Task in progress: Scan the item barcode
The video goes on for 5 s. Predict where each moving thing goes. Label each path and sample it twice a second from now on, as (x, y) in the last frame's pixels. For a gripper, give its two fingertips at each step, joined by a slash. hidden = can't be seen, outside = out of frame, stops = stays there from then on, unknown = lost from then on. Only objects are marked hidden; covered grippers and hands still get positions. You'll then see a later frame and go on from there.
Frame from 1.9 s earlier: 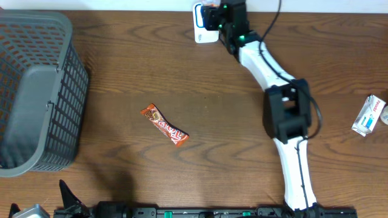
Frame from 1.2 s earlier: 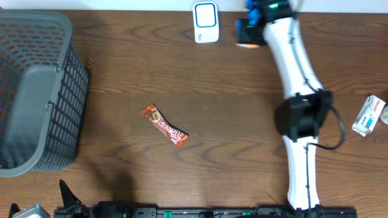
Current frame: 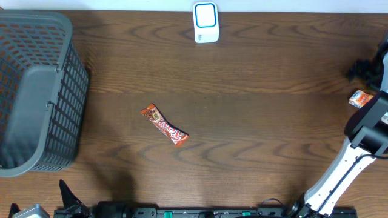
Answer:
red-orange candy bar: (165, 125) (165, 125) (165, 125) (165, 125) (165, 125) (165, 125) (165, 125) (165, 125) (165, 125) (173, 123) (182, 121)
robot's right gripper: (355, 80)/(381, 96) (295, 39)/(328, 48) (198, 85)/(229, 75) (181, 131)/(206, 112) (165, 155)/(187, 133) (168, 157)/(185, 134) (170, 153)/(182, 133) (170, 148)/(180, 131) (180, 134)/(180, 134) (167, 152)/(167, 152) (185, 129)/(193, 130)

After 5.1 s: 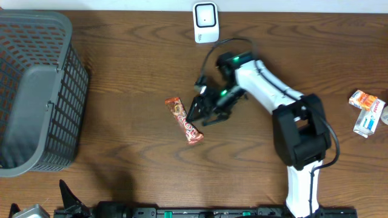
red-orange candy bar: (184, 121) (184, 121) (185, 121) (186, 122) (185, 123) (206, 110) (229, 105) (223, 125) stops
robot's right gripper: (187, 120)/(203, 124) (197, 117)/(220, 118) (168, 111)/(188, 104) (166, 108)/(182, 102) (179, 120)/(182, 119) (213, 99)/(213, 99) (225, 109)/(233, 110) (198, 123)/(221, 124) (213, 144)/(230, 135) (218, 150)/(229, 137) (225, 142)/(232, 133)

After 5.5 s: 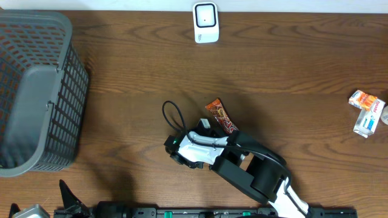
red-orange candy bar: (227, 122) (176, 150) (174, 155) (174, 156) (174, 156) (174, 156) (163, 145) (150, 131) (132, 106) (138, 102) (168, 114)
robot's right gripper: (232, 138)/(232, 138) (176, 158)/(176, 158) (182, 150)/(184, 149) (188, 140)/(201, 138) (163, 151)/(181, 135) (148, 147)/(164, 130) (154, 152)/(157, 148) (133, 135)/(133, 135) (113, 82)/(113, 82) (115, 101)/(115, 101) (154, 102)/(153, 101)

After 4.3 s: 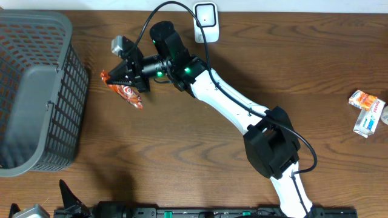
red-orange candy bar: (122, 90) (157, 116) (170, 124) (172, 129) (175, 121) (183, 104) (194, 83) (193, 84) (190, 85) (184, 92) (175, 116)
robot's left gripper: (16, 202)/(60, 181) (16, 202)/(60, 181) (16, 202)/(60, 181) (16, 202)/(60, 181) (79, 143)/(115, 137) (147, 107)/(165, 104) (157, 98)/(175, 97) (175, 97)/(191, 97) (183, 96)/(197, 96) (188, 94)/(189, 94) (178, 123)/(179, 123)
robot's right gripper: (108, 82)/(108, 82) (139, 106)/(139, 106) (157, 122)/(157, 122) (157, 122)/(157, 122) (164, 105)/(164, 105) (164, 96)/(164, 96) (183, 65)/(183, 65) (182, 65)/(182, 65) (177, 69)/(177, 69) (175, 71)/(175, 71) (209, 38)/(206, 45)

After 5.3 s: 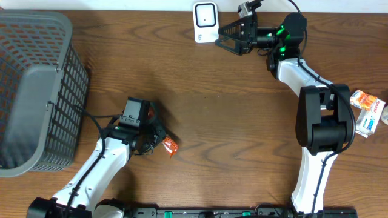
red-orange candy bar: (161, 131) (159, 145) (159, 144) (160, 140) (160, 137) (159, 143) (159, 151) (159, 151) (159, 151) (152, 154) (152, 154)
robot's left gripper: (162, 135)/(163, 135) (159, 148)/(169, 129) (154, 133)/(170, 114) (116, 133)/(138, 113) (121, 131)/(139, 116) (127, 128)/(141, 117) (149, 129)/(150, 128) (134, 108)/(142, 104) (94, 124)/(117, 116) (92, 133)/(115, 124) (113, 144)/(114, 143)
robot's right gripper: (219, 32)/(216, 42) (217, 35)/(214, 45) (217, 41)/(217, 41) (165, 89)/(165, 89) (164, 126)/(164, 126) (168, 141)/(168, 141) (170, 137)/(170, 137) (184, 133)/(184, 133) (172, 161)/(172, 161) (174, 161)/(174, 161) (171, 148)/(171, 148)

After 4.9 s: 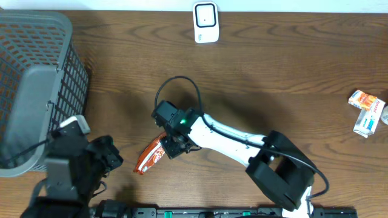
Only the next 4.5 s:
red-orange candy bar: (152, 154) (152, 154) (152, 154) (152, 154) (155, 155) (162, 148) (184, 126) (188, 122) stops
robot's left gripper: (109, 139)/(110, 138) (133, 148)/(133, 147) (143, 158)/(144, 158) (147, 156)/(147, 156) (149, 158)/(149, 157) (149, 158)/(150, 157) (149, 158)/(149, 158) (148, 145)/(149, 144) (163, 124)/(163, 124) (180, 133)/(180, 132)
robot's right gripper: (172, 150)/(172, 150) (165, 145)/(165, 145) (163, 142)/(163, 142) (161, 141)/(161, 141) (162, 142)/(162, 142) (168, 145)/(168, 145) (197, 115)/(197, 115) (191, 114)/(208, 107) (208, 111)/(209, 110) (204, 106)/(204, 106)

